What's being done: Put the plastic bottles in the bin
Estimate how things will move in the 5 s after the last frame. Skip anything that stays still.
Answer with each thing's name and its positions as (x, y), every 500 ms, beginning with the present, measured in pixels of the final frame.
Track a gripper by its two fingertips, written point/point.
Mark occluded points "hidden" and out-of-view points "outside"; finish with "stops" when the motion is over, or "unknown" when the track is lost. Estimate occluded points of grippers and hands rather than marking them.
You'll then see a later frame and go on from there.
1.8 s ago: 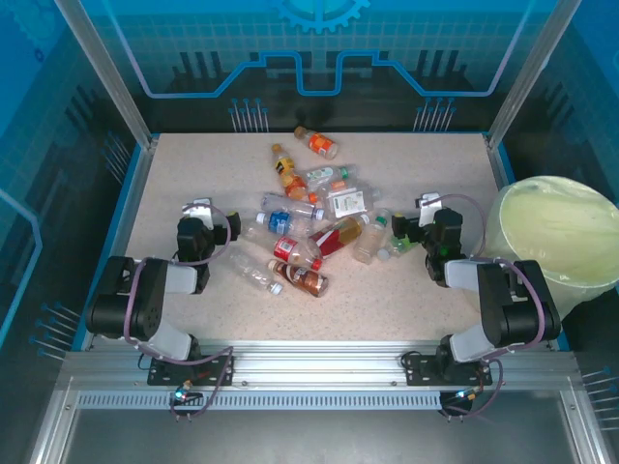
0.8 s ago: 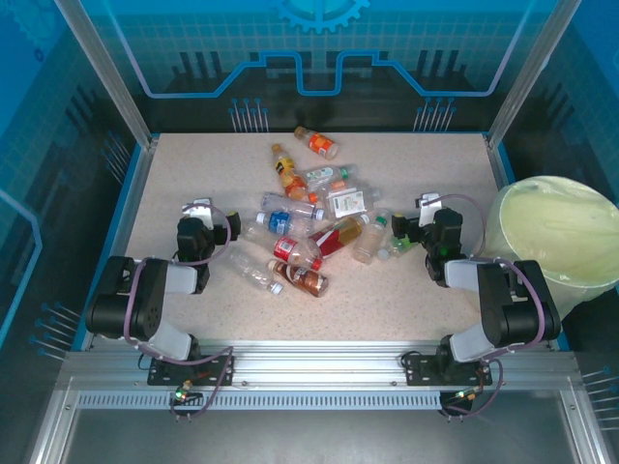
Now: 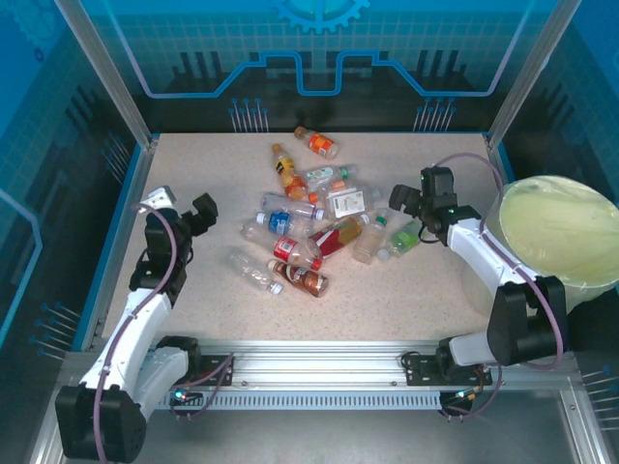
green-label bottle: (401, 240) (401, 240) (403, 241) (441, 213) (487, 177) hidden hidden hidden hidden hidden hidden
bin with pale green liner: (547, 247) (547, 247) (547, 247) (547, 247) (547, 247) (547, 247) (544, 247) (538, 241) stops
robot's left gripper: (171, 213)/(203, 197) (187, 235)/(213, 215) (207, 235)/(231, 217) (219, 232)/(244, 215) (230, 229)/(256, 214) (232, 221)/(259, 207) (233, 217)/(262, 204) (229, 221)/(259, 207) (227, 223)/(257, 209) (223, 230)/(253, 214) (217, 262)/(241, 238)
robot's right gripper: (399, 196)/(431, 206) (404, 226)/(428, 247) (405, 230)/(419, 243) (404, 202)/(419, 210) (450, 147)/(471, 152) (562, 171)/(582, 185) (525, 198)/(540, 211) (507, 190)/(521, 204) (510, 188)/(532, 210) (496, 173)/(531, 197) (402, 171)/(439, 168)

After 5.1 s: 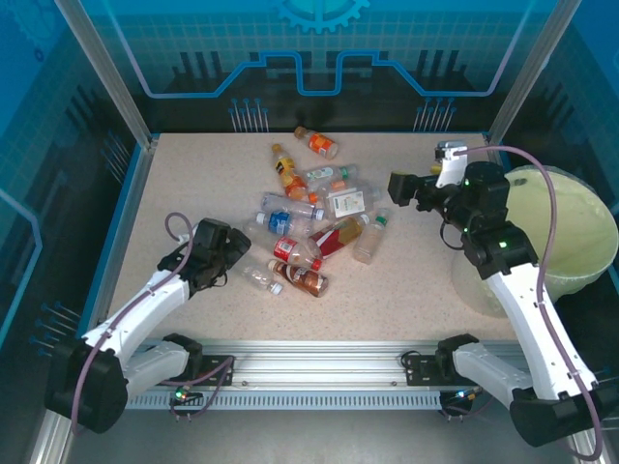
clear bottle with white cap: (254, 271) (254, 271) (254, 269) (283, 232) (311, 209) (329, 206) (341, 200) (375, 184) (465, 156) (503, 188) (542, 220)
robot's left gripper: (217, 267)/(240, 243) (226, 274)/(246, 250) (233, 264)/(246, 250) (252, 212)/(268, 206) (310, 178)/(322, 180) (332, 178)/(342, 183) (331, 176)/(343, 180) (303, 165)/(327, 168) (263, 177)/(289, 167) (267, 190)/(294, 179) (259, 201)/(286, 187)
robot's right gripper: (395, 174)/(431, 169) (379, 185)/(411, 178) (374, 191)/(404, 182) (363, 193)/(391, 182) (338, 212)/(357, 194) (326, 217)/(337, 195) (323, 212)/(333, 201) (355, 192)/(371, 184) (449, 155)/(474, 155) (546, 182)/(573, 194) (530, 214)/(553, 226)

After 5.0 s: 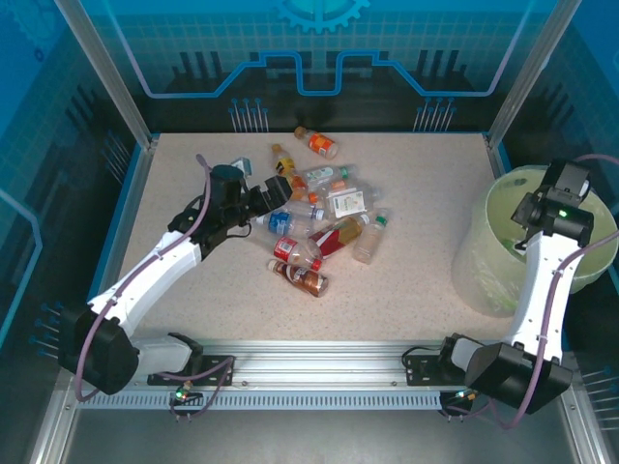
clear bottle with green neck band: (371, 237) (371, 237) (371, 237) (371, 237) (372, 237) (374, 238) (376, 238) (380, 232) (383, 211) (402, 178) (474, 159)
robot's left gripper: (259, 201)/(286, 187) (242, 228)/(269, 210) (235, 236)/(260, 215) (233, 245)/(256, 221) (237, 247)/(260, 223) (242, 251)/(264, 227) (243, 251)/(265, 227) (249, 246)/(272, 224) (283, 225)/(310, 218) (304, 214)/(328, 214) (301, 211)/(326, 210)
robot's right gripper: (531, 214)/(553, 226) (522, 206)/(557, 228) (511, 184)/(552, 207) (417, 170)/(458, 175) (373, 214)/(408, 221) (361, 232)/(390, 238) (366, 240)/(392, 243) (371, 242)/(389, 242) (372, 222)/(391, 221) (382, 186)/(403, 184) (463, 163)/(489, 165)

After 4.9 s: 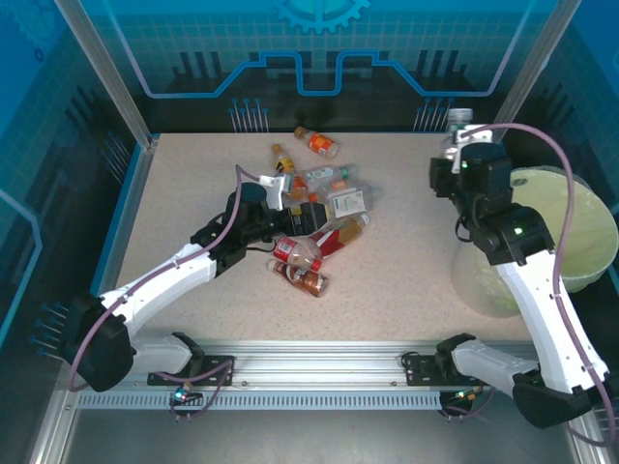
clear bottle with green neck band: (454, 152) (555, 189) hidden hidden hidden hidden hidden hidden hidden hidden hidden
brown coffee bottle: (300, 277) (300, 277) (300, 277) (300, 277) (300, 277) (300, 277) (300, 277) (300, 279) (298, 285) (296, 292) (302, 287)
robot's left gripper: (302, 212)/(327, 211) (297, 209)/(323, 205) (291, 213)/(317, 206) (283, 216)/(310, 208) (273, 217)/(301, 206) (253, 231)/(279, 212) (250, 252)/(273, 228) (266, 273)/(281, 256) (276, 284)/(289, 268) (276, 284)/(287, 274) (285, 273)/(294, 266)
robot's right gripper: (442, 161)/(467, 161) (539, 197)/(565, 207) (542, 230)/(564, 243) (539, 234)/(565, 251) (535, 223)/(566, 244) (505, 189)/(548, 210) (459, 177)/(502, 188) (403, 184)/(442, 180) (384, 193)/(422, 183) (381, 199)/(419, 187) (378, 202)/(415, 189)

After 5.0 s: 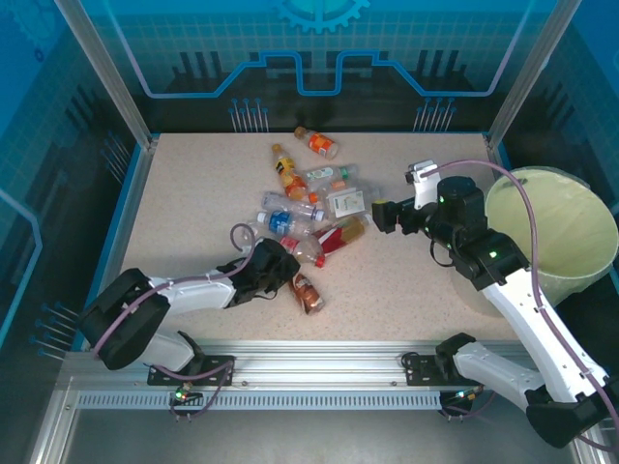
brown coffee bottle: (302, 287) (318, 244) (333, 222) (339, 216) (340, 216) (372, 202) (434, 185) (507, 186) (535, 214) hidden hidden
robot's left gripper: (286, 272)/(294, 265) (307, 217)/(315, 213) (331, 185)/(338, 188) (337, 184)/(343, 187) (336, 183)/(345, 187) (319, 175)/(337, 176) (295, 180)/(316, 175) (281, 201)/(301, 186) (267, 221)/(286, 200) (240, 245)/(259, 218) (238, 247)/(257, 220)
robot's right gripper: (378, 202)/(415, 189) (369, 209)/(403, 193) (341, 222)/(361, 203) (317, 233)/(331, 216) (322, 228)/(332, 218) (341, 218)/(354, 211) (419, 179)/(439, 174) (506, 179)/(531, 186) (524, 211)/(546, 222) (510, 221)/(538, 236) (510, 213)/(544, 232)

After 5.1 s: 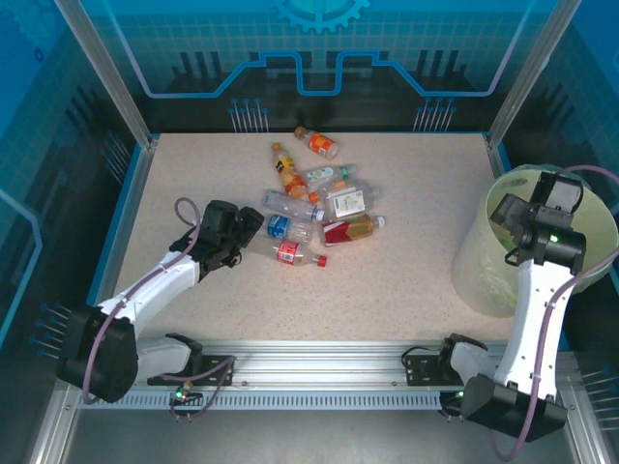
cola bottle with red cap: (284, 251) (284, 251) (284, 251) (284, 251) (287, 251) (292, 251) (302, 247) (318, 237) (335, 227) (343, 223) (349, 216)
robot's left gripper: (238, 247)/(256, 220) (238, 249)/(256, 222) (238, 253)/(257, 226) (242, 253)/(258, 228) (247, 254)/(258, 236) (250, 248)/(261, 233) (275, 215)/(292, 209) (314, 186)/(328, 190) (327, 179)/(338, 187) (329, 177)/(341, 185) (323, 171)/(343, 180)
robot's right gripper: (510, 210)/(545, 230) (470, 187)/(514, 201) (384, 196)/(422, 185) (371, 198)/(407, 185) (372, 198)/(409, 185) (374, 203)/(410, 190) (368, 206)/(403, 192) (338, 224)/(362, 208) (320, 225)/(336, 209) (323, 230)/(333, 219) (333, 219)/(345, 210)

